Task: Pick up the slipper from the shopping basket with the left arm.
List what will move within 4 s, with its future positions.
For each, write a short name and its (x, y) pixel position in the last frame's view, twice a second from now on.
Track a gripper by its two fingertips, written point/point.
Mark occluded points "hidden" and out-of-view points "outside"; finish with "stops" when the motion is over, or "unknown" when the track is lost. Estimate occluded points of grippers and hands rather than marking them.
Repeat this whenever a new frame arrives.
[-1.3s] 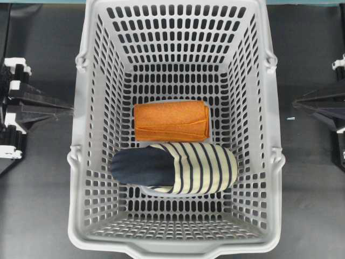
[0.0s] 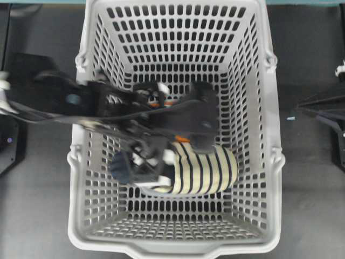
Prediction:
striped slipper with navy insole: (174, 168) (174, 168) (173, 169) (174, 168) (176, 162) (177, 160) stops
left gripper: (161, 112)/(153, 172) (176, 135)/(173, 191) (175, 140)/(172, 190) (177, 140)/(173, 187) (182, 133)/(176, 181) (183, 130)/(177, 180) (183, 131)/(176, 181) (182, 131)/(175, 181) (181, 131)/(173, 180)
right gripper: (296, 104)/(296, 107) (303, 105)/(303, 108) (305, 105)/(305, 108) (308, 97)/(312, 119) (312, 90)/(319, 125) stops

